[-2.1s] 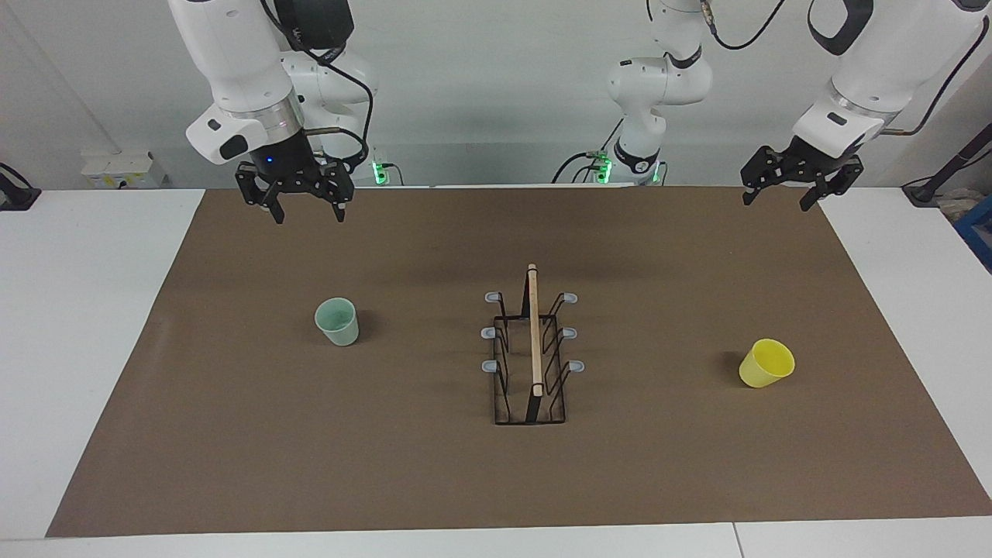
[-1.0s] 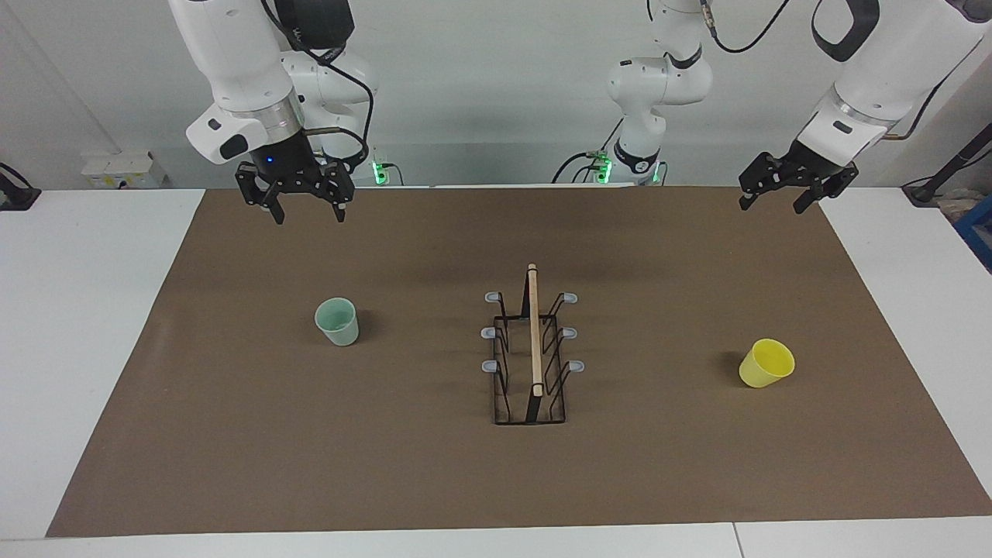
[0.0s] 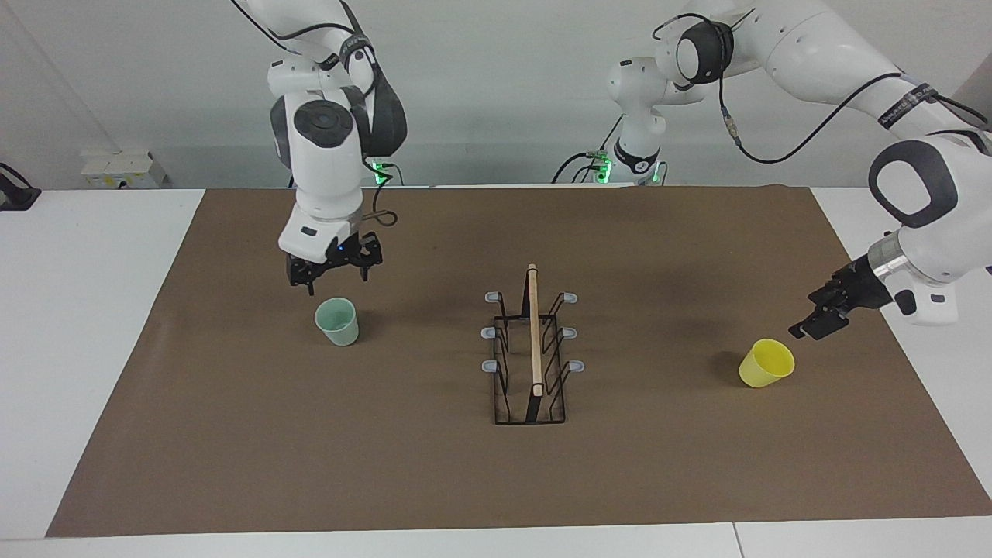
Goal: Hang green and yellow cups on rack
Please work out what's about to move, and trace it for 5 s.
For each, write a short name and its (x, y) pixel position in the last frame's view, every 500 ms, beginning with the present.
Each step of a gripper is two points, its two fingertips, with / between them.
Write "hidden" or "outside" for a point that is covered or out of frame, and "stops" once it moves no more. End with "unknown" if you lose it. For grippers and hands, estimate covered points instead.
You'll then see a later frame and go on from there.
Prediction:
yellow cup: (766, 363) (766, 363) (766, 363) (766, 363) (766, 363) (766, 363) (758, 364) (749, 367) (780, 375) (802, 376) (798, 359)
robot's left gripper: (796, 330)/(814, 299) (823, 371)/(824, 333) (831, 395)/(814, 353) (813, 392)/(788, 351) (790, 386)/(757, 349) (777, 383)/(741, 350) (766, 390)/(731, 358) (767, 398)/(739, 375) (801, 408)/(770, 385) (818, 412)/(786, 390) (829, 393)/(798, 372)
robot's right gripper: (311, 289)/(360, 277) (323, 322)/(362, 303) (329, 334)/(359, 311) (330, 330)/(357, 303) (335, 336)/(359, 308) (341, 347)/(363, 318) (342, 351)/(358, 321) (338, 348)/(355, 317) (334, 348)/(349, 317) (327, 346)/(337, 323) (327, 343)/(338, 321)

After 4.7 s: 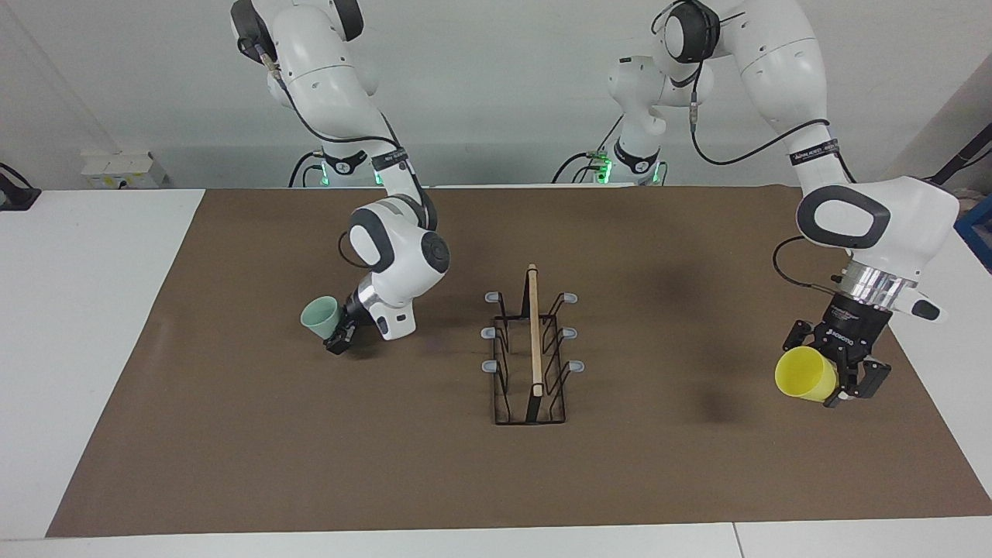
green cup: (324, 318) (356, 293) (391, 271) (432, 259) (444, 262) (462, 266) (488, 271) (497, 280) (503, 280) (505, 286) (501, 299)
yellow cup: (808, 374) (792, 348) (773, 325) (746, 312) (736, 312) (712, 315) (684, 315) (648, 307) (622, 300) (592, 292) (578, 288)
robot's left gripper: (830, 407)/(798, 385) (828, 384)/(797, 363) (786, 361)/(769, 339) (750, 342)/(751, 322) (742, 343)/(753, 325) (718, 342)/(739, 325) (672, 339)/(698, 324) (639, 333)/(663, 318) (614, 322)/(637, 308) (589, 316)/(611, 303) (580, 311)/(601, 298)
robot's right gripper: (327, 346)/(336, 323) (339, 332)/(353, 310) (391, 292)/(410, 271) (430, 283)/(453, 260) (447, 293)/(469, 262) (459, 285)/(480, 254) (496, 292)/(516, 265) (509, 297)/(529, 272) (508, 298)/(528, 274) (512, 305)/(531, 281) (508, 316)/(526, 292)

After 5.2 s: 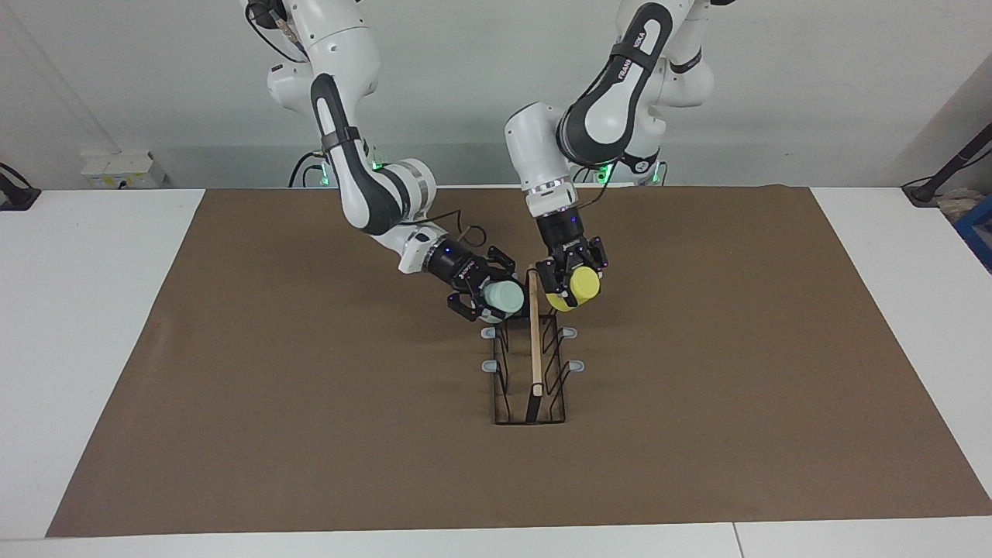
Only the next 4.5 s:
yellow cup: (575, 288) (564, 308) stops
robot's left gripper: (574, 309)/(595, 297) (564, 313)/(591, 297) (567, 313)/(599, 294) (606, 317)/(646, 297) (660, 300)/(705, 289) (721, 262)/(771, 261) (756, 228)/(809, 231) (751, 222)/(805, 226) (745, 213)/(798, 217) (744, 212)/(797, 217)
robot's right gripper: (508, 316)/(526, 292) (496, 313)/(525, 278) (498, 299)/(530, 265) (484, 294)/(510, 264) (451, 310)/(467, 279) (396, 303)/(409, 261) (334, 279)/(362, 235) (297, 250)/(339, 216) (297, 208)/(347, 192) (282, 220)/(334, 207)

